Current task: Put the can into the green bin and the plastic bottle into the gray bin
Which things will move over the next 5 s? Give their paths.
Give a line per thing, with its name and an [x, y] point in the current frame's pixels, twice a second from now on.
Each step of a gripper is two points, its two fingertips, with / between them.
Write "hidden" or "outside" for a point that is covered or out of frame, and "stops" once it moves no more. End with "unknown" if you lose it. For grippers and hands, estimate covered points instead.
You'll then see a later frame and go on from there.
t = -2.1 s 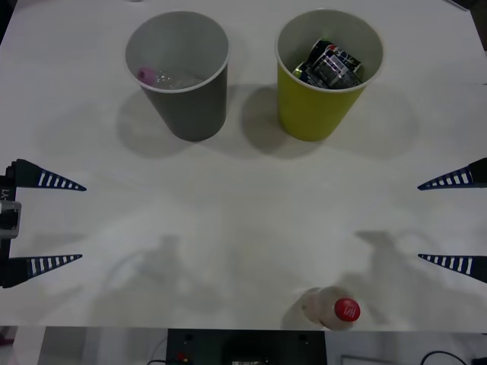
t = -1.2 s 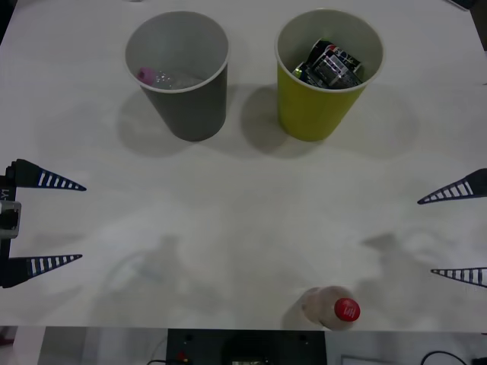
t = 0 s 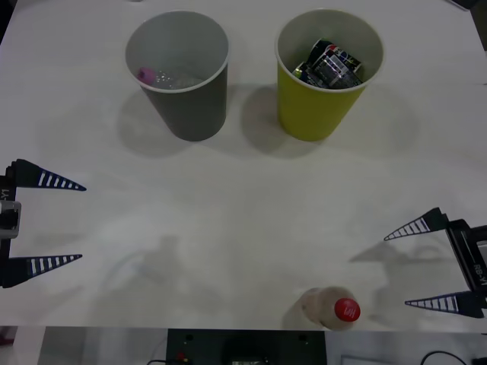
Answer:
plastic bottle with red cap: [330, 308] [330, 308] [330, 308] [330, 308] [330, 308] [330, 308] [332, 288] [333, 267] [335, 248] [335, 226] [335, 181]
robot's right gripper: [408, 301]/[388, 242] [376, 313]/[359, 255] [351, 331]/[334, 271] [337, 342]/[319, 281] [329, 334]/[317, 292] [325, 320]/[321, 307] [329, 308]/[325, 295] [333, 279]/[331, 266] [327, 257]/[328, 245] [324, 237]/[328, 226] [326, 194]/[330, 183]

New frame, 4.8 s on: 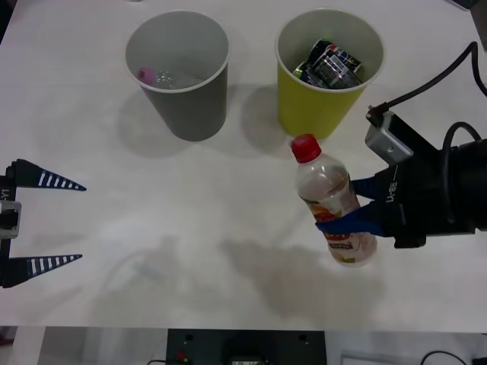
plastic bottle with red cap: [335, 205] [336, 147] [306, 82] [255, 26] [204, 5] [176, 9] [171, 21] [202, 57] stops
robot's right gripper: [323, 213]/[327, 202] [324, 158]/[328, 147] [296, 92]/[302, 83] [246, 23]/[254, 17] outside [159, 2]/outside [145, 10]/outside [155, 4]/outside outside [299, 30]/outside [368, 115]/[367, 60]

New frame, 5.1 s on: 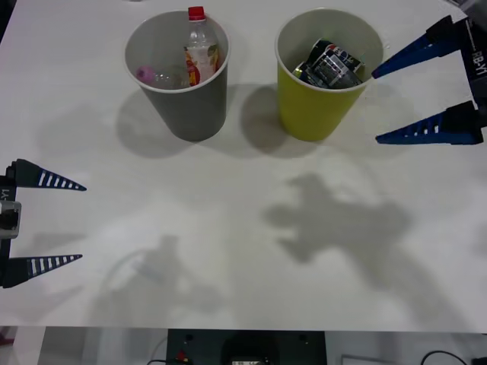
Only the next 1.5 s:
robot's right gripper: [382, 134]/[378, 76] [417, 198]/[407, 132] [442, 248]/[428, 180] [437, 263]/[426, 197]

